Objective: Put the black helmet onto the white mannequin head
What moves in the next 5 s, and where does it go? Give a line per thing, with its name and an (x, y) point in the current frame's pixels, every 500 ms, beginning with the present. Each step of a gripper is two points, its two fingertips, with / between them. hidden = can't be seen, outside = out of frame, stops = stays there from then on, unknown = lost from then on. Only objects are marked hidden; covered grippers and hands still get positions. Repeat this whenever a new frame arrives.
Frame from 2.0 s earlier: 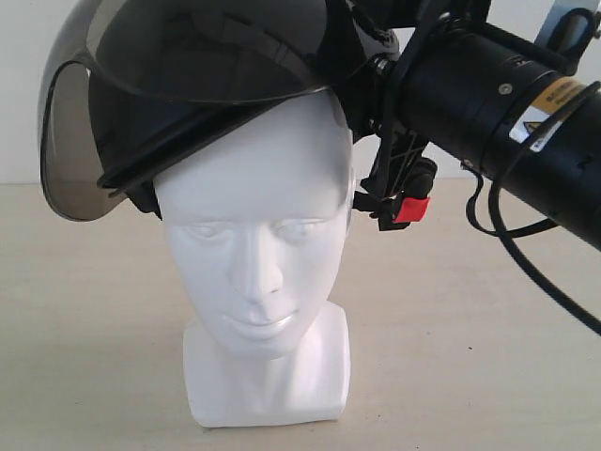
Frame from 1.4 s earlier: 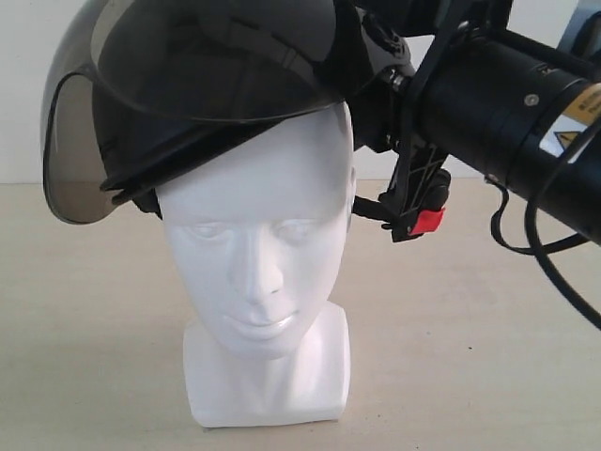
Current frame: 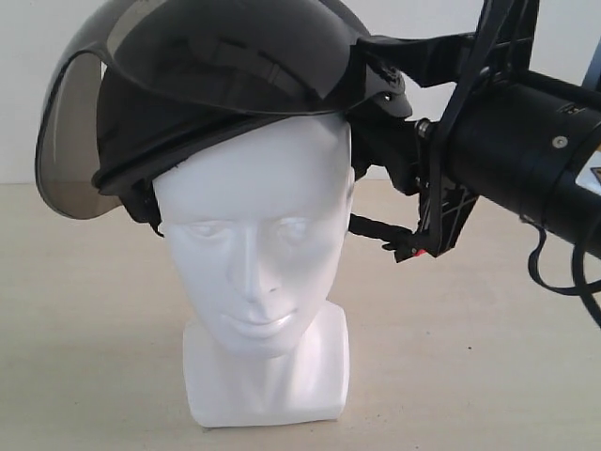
black helmet with tinted visor: (222, 94) (216, 89) (221, 86) (229, 86) (237, 86) stops
right gripper: (357, 43)/(355, 116) (366, 71)/(369, 157) (376, 107)/(386, 193) (387, 151)/(406, 233) (398, 195)/(426, 274) (421, 212)/(455, 289) outside outside outside outside outside

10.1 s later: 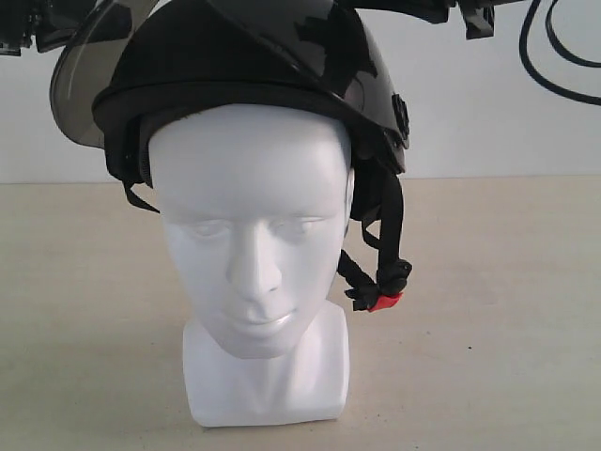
black helmet with tinted visor: (240, 86) (240, 86) (242, 88) (242, 90) (243, 96) (244, 101) (249, 118) (257, 151) (257, 162) (254, 167) (253, 174)
right gripper: (338, 0)/(338, 4) (338, 0)/(338, 0) (340, 0)/(340, 0) (340, 0)/(340, 1) (339, 5)/(340, 10) (338, 9)/(340, 19) (349, 22)/(351, 36) (352, 49)/(353, 68) (332, 103)/(335, 124) (307, 163)/(313, 186) (389, 60)/(391, 80)
left gripper: (130, 13)/(130, 33) (146, 24)/(146, 47) (161, 11)/(160, 32) (152, 8)/(150, 26) (142, 10)/(140, 33) (132, 13)/(130, 39) (136, 20)/(135, 47) (134, 64)/(132, 92) (135, 124)/(133, 153) (138, 186)/(135, 216) (83, 105)/(80, 135)

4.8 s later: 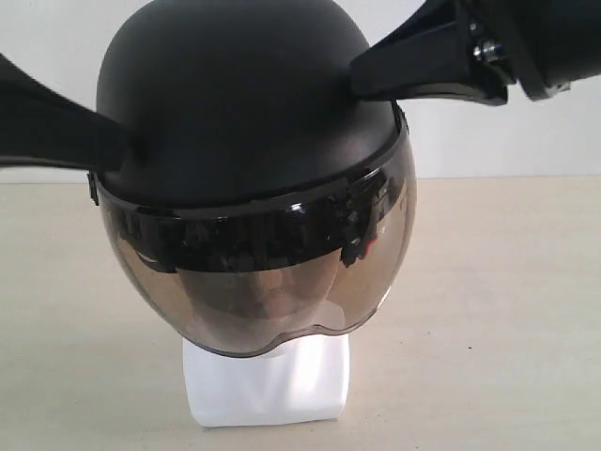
right gripper: (350, 70)/(354, 91) (447, 43)/(447, 64) (412, 39)/(412, 60) (405, 62)/(405, 83) (397, 85)/(399, 105) (400, 97)/(402, 118) (410, 108)/(412, 128) (468, 96)/(470, 116) (552, 59)/(556, 87) outside outside
left gripper: (126, 135)/(122, 165) (18, 60)/(16, 88) (73, 128)/(71, 148) (95, 79)/(93, 101) (117, 30)/(114, 54) (122, 24)/(119, 48) (87, 8)/(82, 22) outside outside outside outside

